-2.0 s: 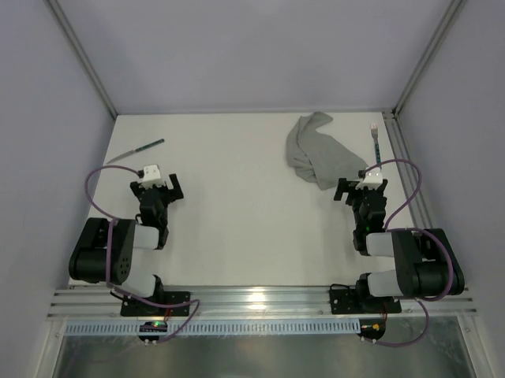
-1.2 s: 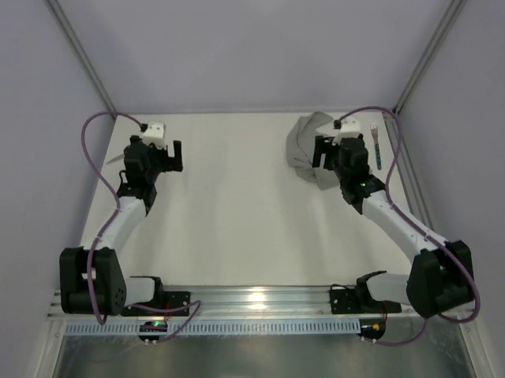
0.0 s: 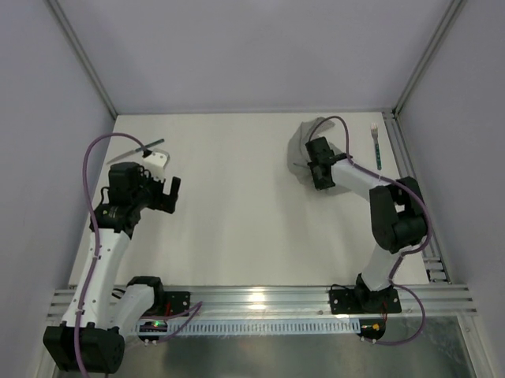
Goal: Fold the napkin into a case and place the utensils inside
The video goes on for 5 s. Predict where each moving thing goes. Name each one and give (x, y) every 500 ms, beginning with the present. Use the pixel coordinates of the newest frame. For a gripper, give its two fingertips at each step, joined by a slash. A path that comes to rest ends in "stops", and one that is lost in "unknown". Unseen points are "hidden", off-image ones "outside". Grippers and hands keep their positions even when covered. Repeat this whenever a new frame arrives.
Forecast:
grey cloth napkin: (316, 158) (226, 177) (225, 210) (226, 210) (228, 210) (234, 199) (241, 185) (230, 191) (237, 107) (239, 147) (240, 187)
robot's left gripper: (150, 187)/(177, 197) (145, 177)/(174, 187) (159, 189)/(182, 202) (164, 221)/(182, 232) (172, 215)/(183, 221) (178, 222)/(178, 222) (136, 170)/(136, 170) (137, 154)/(137, 154) (123, 86)/(123, 86) (156, 167)/(156, 167) (160, 232)/(160, 232)
robot's right gripper: (325, 186)/(325, 186) (240, 134)/(240, 134) (264, 201)/(268, 199) (280, 216)/(290, 215) (279, 212)/(283, 212) (285, 206)/(285, 206) (312, 154)/(312, 154) (316, 131)/(316, 131) (325, 45)/(325, 45) (322, 158)/(322, 158) (315, 232)/(315, 232)

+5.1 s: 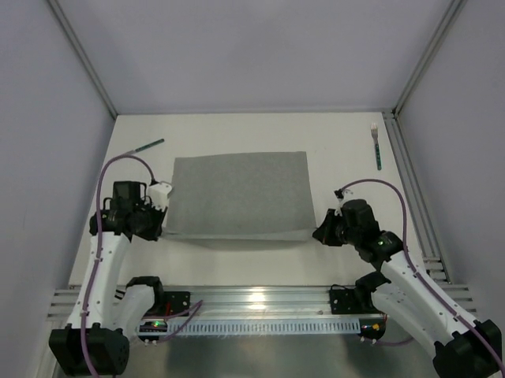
grey cloth napkin: (241, 197) (241, 189) (241, 182) (241, 180) (241, 180) (241, 180) (241, 187) (241, 204) (241, 210) stops
robot's left gripper: (160, 233)/(160, 233) (162, 189)/(162, 189) (171, 171)/(171, 171) (173, 163)/(173, 163) (154, 149)/(178, 151) (159, 210)/(179, 211) (171, 212)/(171, 212) (160, 231)/(166, 234) (155, 199)/(167, 203) (167, 188)/(176, 189) (174, 188)/(175, 188)
robot's right gripper: (315, 234)/(315, 234) (305, 187)/(305, 187) (304, 168)/(304, 168) (307, 165)/(307, 166) (309, 154)/(327, 159) (303, 197)/(315, 200) (309, 209)/(309, 209) (310, 231)/(317, 232) (314, 193)/(317, 194) (307, 189)/(310, 189) (306, 188)/(310, 188)

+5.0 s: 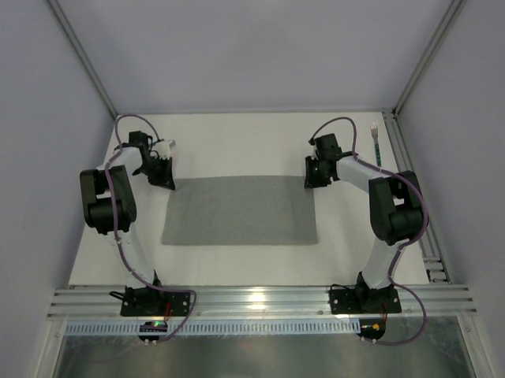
robot's left gripper: (175, 189)/(175, 189) (175, 189)/(175, 189) (174, 188)/(174, 188) (172, 182)/(172, 182) (171, 172)/(171, 172) (175, 172)/(175, 172) (176, 171)/(177, 171) (170, 169)/(180, 170) (180, 212)/(183, 214) (172, 227)/(175, 228) (171, 215)/(176, 218)
robot's right gripper: (306, 187)/(310, 187) (304, 186)/(309, 186) (305, 186)/(305, 186) (308, 178)/(308, 178) (312, 168)/(312, 168) (311, 171)/(311, 171) (310, 168)/(312, 168) (309, 167)/(320, 167) (297, 204)/(297, 204) (300, 228)/(300, 228) (287, 216)/(287, 216)

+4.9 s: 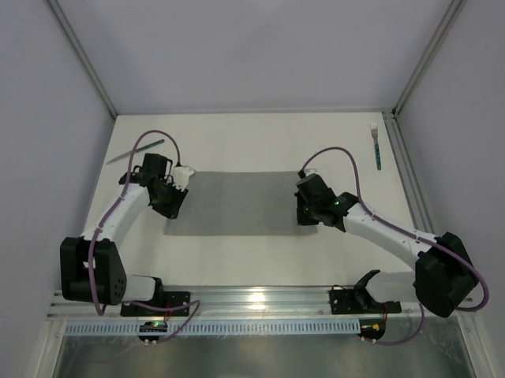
grey cloth napkin: (242, 203) (242, 203) (242, 203) (242, 203) (242, 203) (242, 203) (242, 203) (242, 203) (242, 203) (238, 205) (225, 204)
robot's left gripper: (172, 214)/(177, 217) (170, 227)/(174, 230) (170, 227)/(174, 229) (169, 227)/(174, 229) (169, 227)/(174, 229) (169, 227)/(173, 229) (172, 223)/(178, 226) (167, 213)/(176, 218) (166, 222)/(175, 225) (166, 223)/(173, 226) (164, 227)/(169, 228)
robot's right gripper: (299, 219)/(299, 219) (231, 228)/(231, 228) (253, 235)/(253, 235) (281, 235)/(281, 235) (276, 227)/(276, 227) (298, 228)/(298, 228) (316, 224)/(319, 226) (313, 224)/(322, 228) (316, 229)/(316, 229) (291, 201)/(291, 201) (205, 207)/(205, 207)

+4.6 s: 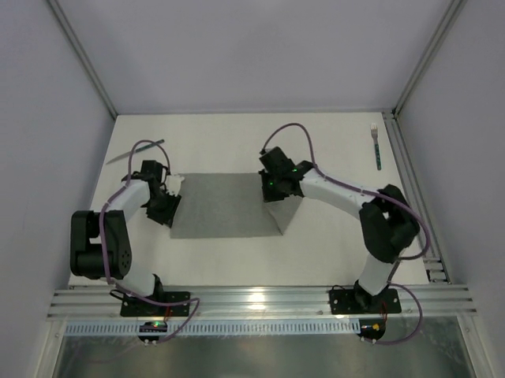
grey cloth napkin: (234, 205) (222, 204) (212, 205) (208, 208) (208, 211) (208, 211) (208, 211) (220, 217) (235, 227) (239, 230) (239, 230)
robot's left gripper: (164, 224)/(171, 226) (164, 227)/(168, 228) (167, 227)/(167, 227) (167, 227)/(167, 227) (167, 226)/(167, 226) (160, 214)/(165, 215) (162, 212)/(169, 213) (179, 210)/(179, 210) (213, 206)/(215, 208) (197, 201)/(203, 206) (195, 239)/(199, 244)
robot's right gripper: (266, 200)/(266, 200) (194, 210)/(194, 210) (178, 217)/(178, 217) (175, 230)/(175, 230) (176, 240)/(179, 237) (178, 207)/(192, 198) (242, 200)/(254, 199) (254, 209)/(254, 209) (276, 239)/(291, 239) (261, 168)/(267, 166) (250, 171)/(256, 170)

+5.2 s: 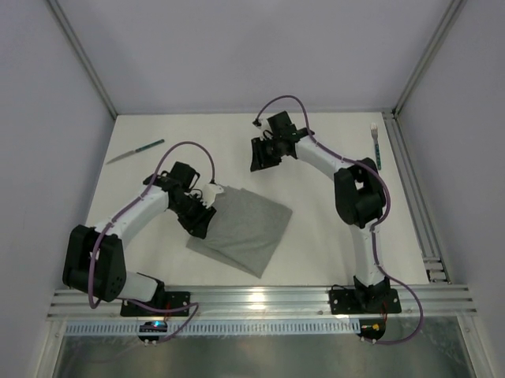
robot's left gripper: (200, 231)/(205, 238) (201, 234)/(206, 242) (202, 241)/(203, 243) (200, 243)/(200, 243) (200, 239)/(200, 239) (198, 241)/(198, 241) (192, 247)/(192, 247) (192, 248)/(193, 249) (192, 246)/(193, 247) (189, 245)/(191, 246) (189, 245)/(189, 245)
robot's right gripper: (251, 171)/(257, 170) (246, 190)/(252, 188) (242, 192)/(246, 191) (240, 194)/(240, 194) (239, 186)/(239, 186) (236, 182)/(236, 182) (226, 188)/(227, 188) (227, 194)/(232, 191) (229, 191)/(229, 191) (222, 182)/(222, 182) (217, 186)/(217, 186)

